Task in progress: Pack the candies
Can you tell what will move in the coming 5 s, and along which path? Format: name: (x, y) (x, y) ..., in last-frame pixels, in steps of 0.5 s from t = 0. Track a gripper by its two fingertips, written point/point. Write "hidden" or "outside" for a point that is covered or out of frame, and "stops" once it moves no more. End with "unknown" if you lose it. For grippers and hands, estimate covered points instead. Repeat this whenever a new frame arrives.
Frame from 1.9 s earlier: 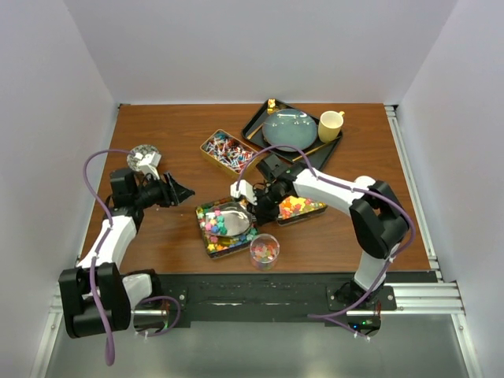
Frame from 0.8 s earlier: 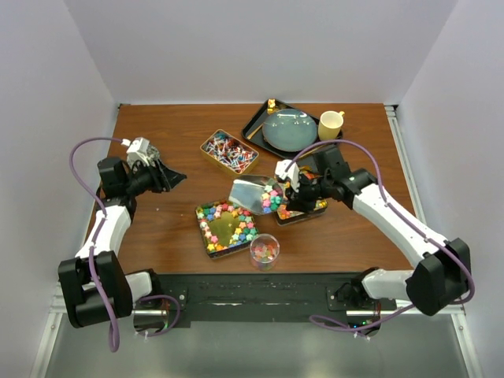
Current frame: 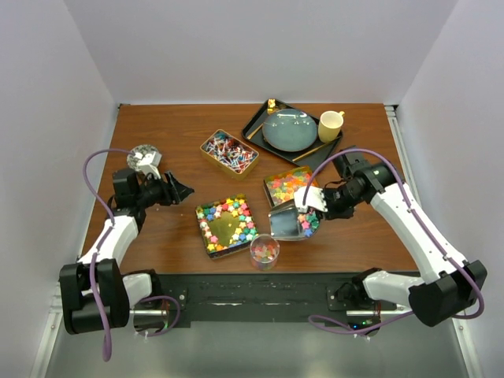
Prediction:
metal scoop: (295, 223) (292, 228) (284, 217) (267, 196) (241, 207) (246, 215) (240, 219) (234, 220) (228, 218) (222, 217) (218, 212)
tin of star candies: (227, 226) (227, 226) (227, 226) (227, 226) (227, 226) (227, 226) (234, 225) (236, 225) (229, 223) (221, 222) (216, 218)
clear jar: (265, 251) (265, 251) (265, 251) (265, 251) (265, 251) (265, 251) (266, 253) (266, 256) (267, 260) (268, 263) (268, 264)
robot's left gripper: (183, 190)/(193, 190) (181, 191)/(192, 191) (182, 192)/(192, 191) (187, 206)/(195, 203) (189, 224)/(189, 224) (197, 228)/(198, 228) (206, 227)/(206, 227) (209, 225)/(210, 224) (199, 219)/(206, 214) (175, 198)/(182, 193) (171, 189)/(179, 184)
robot's right gripper: (327, 217)/(326, 212) (324, 218)/(321, 212) (321, 214)/(318, 208) (300, 185)/(298, 179) (266, 193)/(264, 188) (270, 200)/(269, 196) (265, 205)/(263, 201) (262, 215)/(261, 210) (260, 221)/(259, 217) (244, 214)/(244, 209) (243, 211)/(244, 206)

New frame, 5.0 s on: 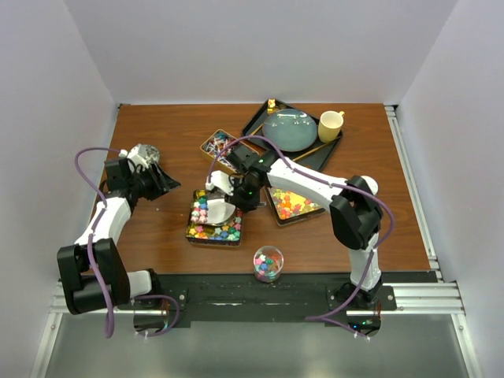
metal scoop: (217, 211) (224, 203) (230, 194) (265, 189) (291, 223) (293, 235) (290, 235) (284, 222) (280, 198) (280, 173) (283, 149)
tin of star candies: (216, 218) (216, 218) (216, 218) (216, 218) (216, 218) (216, 218) (216, 218) (216, 218) (216, 218) (200, 213) (187, 211)
robot's left gripper: (171, 188)/(179, 184) (167, 188)/(175, 184) (158, 180)/(166, 177) (166, 175)/(175, 173) (166, 175)/(177, 173) (165, 175)/(176, 173) (175, 180)/(186, 180) (180, 185)/(191, 186) (189, 195)/(200, 197) (166, 197)/(173, 198) (130, 186)/(142, 188)
robot's right gripper: (244, 211)/(244, 206) (250, 214)/(250, 209) (255, 208)/(256, 203) (295, 195)/(296, 190) (324, 221)/(323, 215) (327, 228)/(325, 223) (323, 218)/(320, 212) (319, 215)/(317, 210) (314, 198)/(314, 191) (315, 182)/(315, 176) (303, 165)/(305, 160)

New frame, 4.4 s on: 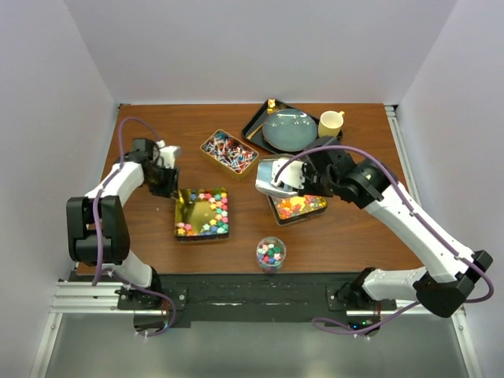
metal scoop: (280, 176) (282, 152) (285, 128) (287, 116) (285, 118) (282, 125) (275, 137) (275, 156) (264, 170) (271, 171) (264, 177)
tin of star candies: (202, 213) (189, 211) (176, 210) (170, 209) (170, 209) (170, 209) (170, 209) (170, 209) (170, 209) (169, 209) (166, 211)
tin of lollipops: (229, 154) (229, 154) (229, 154) (229, 154) (231, 156) (233, 179) (241, 188) (247, 188) stops
robot's left gripper: (171, 197)/(178, 198) (130, 191)/(142, 193) (189, 135)/(201, 142) (204, 136)/(214, 140) (206, 152)/(209, 153) (205, 178)/(208, 179) (215, 198)/(223, 199) (210, 184)/(221, 186) (199, 181)/(210, 183) (204, 192)/(212, 192) (216, 204)/(221, 204)
robot's right gripper: (315, 183)/(316, 177) (304, 168)/(306, 163) (313, 138)/(317, 134) (310, 134)/(313, 130) (309, 136)/(312, 132) (307, 140)/(310, 136) (301, 148)/(303, 143) (305, 155)/(305, 150) (287, 154)/(285, 150) (293, 149)/(290, 145) (286, 158)/(283, 154)

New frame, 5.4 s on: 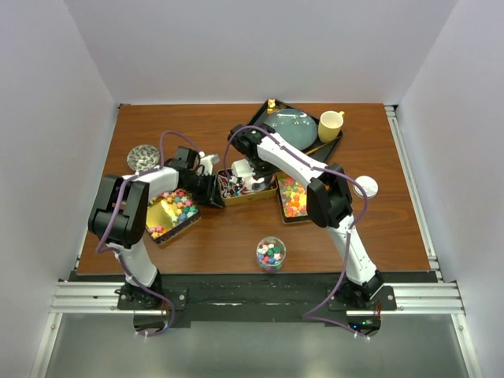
metal scoop: (259, 182) (253, 183) (255, 187) (255, 188) (256, 190) (257, 189) (257, 187) (256, 182) (253, 169) (264, 173) (284, 203)
robot's left gripper: (219, 206)/(224, 206) (221, 205)/(225, 205) (217, 200)/(222, 200) (214, 193)/(219, 193) (208, 186)/(213, 186) (205, 183)/(210, 183) (204, 185)/(209, 185) (200, 183)/(205, 183) (200, 185)/(206, 187) (198, 175)/(206, 177) (190, 173)/(206, 178)
robot's right gripper: (284, 168)/(282, 164) (274, 176)/(273, 171) (275, 184)/(274, 180) (275, 186)/(274, 182) (277, 189)/(276, 185) (280, 187)/(280, 183) (283, 192)/(283, 188) (280, 194)/(280, 190) (275, 190)/(277, 186) (290, 190)/(291, 185) (316, 209)/(315, 203)

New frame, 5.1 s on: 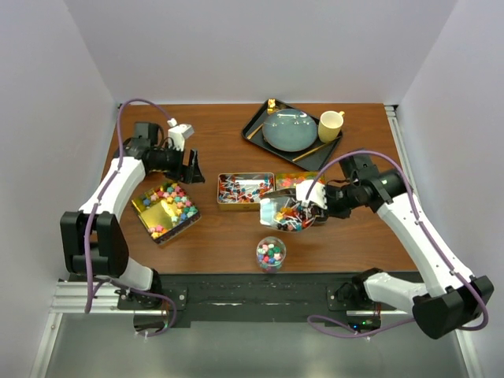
metal scoop: (288, 211) (294, 222) (293, 232) (293, 233) (292, 235) (290, 232) (290, 229) (296, 219) (331, 178) (351, 148) (354, 144)
robot's left gripper: (188, 175)/(204, 180) (179, 174)/(197, 180) (176, 174)/(194, 179) (175, 174)/(193, 178) (175, 173)/(193, 177) (175, 172)/(193, 175) (176, 171)/(193, 174) (177, 170)/(194, 173) (178, 170)/(195, 173) (181, 174)/(197, 175) (178, 178)/(194, 180)
robot's right gripper: (321, 214)/(321, 208) (327, 219)/(326, 213) (327, 223)/(325, 217) (328, 222)/(326, 217) (327, 221)/(324, 216) (325, 218)/(322, 212) (321, 215)/(318, 210) (325, 216)/(323, 210) (355, 191)/(359, 187) (360, 166)/(365, 166) (354, 164)/(358, 165)

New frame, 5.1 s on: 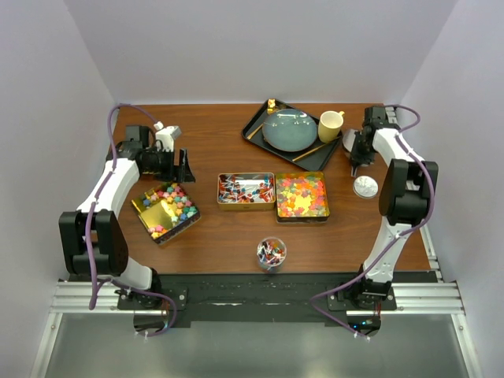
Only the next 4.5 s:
clear jar: (271, 254) (271, 254) (271, 254) (271, 254) (271, 254) (271, 254) (271, 254) (272, 252) (274, 249) (283, 238)
round silver lid: (365, 187) (365, 187) (365, 187) (365, 187) (365, 188) (369, 185) (381, 166) (374, 168) (357, 183) (326, 205)
robot's left gripper: (178, 178)/(194, 180) (177, 176)/(195, 178) (183, 182)/(202, 183) (186, 183)/(204, 184) (186, 182)/(204, 182) (200, 185)/(217, 193) (234, 228)/(240, 250) (254, 240)/(258, 265) (267, 240)/(271, 266) (277, 230)/(283, 255)
robot's right gripper: (352, 164)/(356, 165) (342, 165)/(360, 169) (364, 177)/(388, 176) (354, 185)/(375, 178) (354, 189)/(374, 181) (356, 190)/(376, 183) (369, 165)/(392, 157) (361, 155)/(386, 144) (347, 183)/(365, 168) (317, 216)/(319, 191)

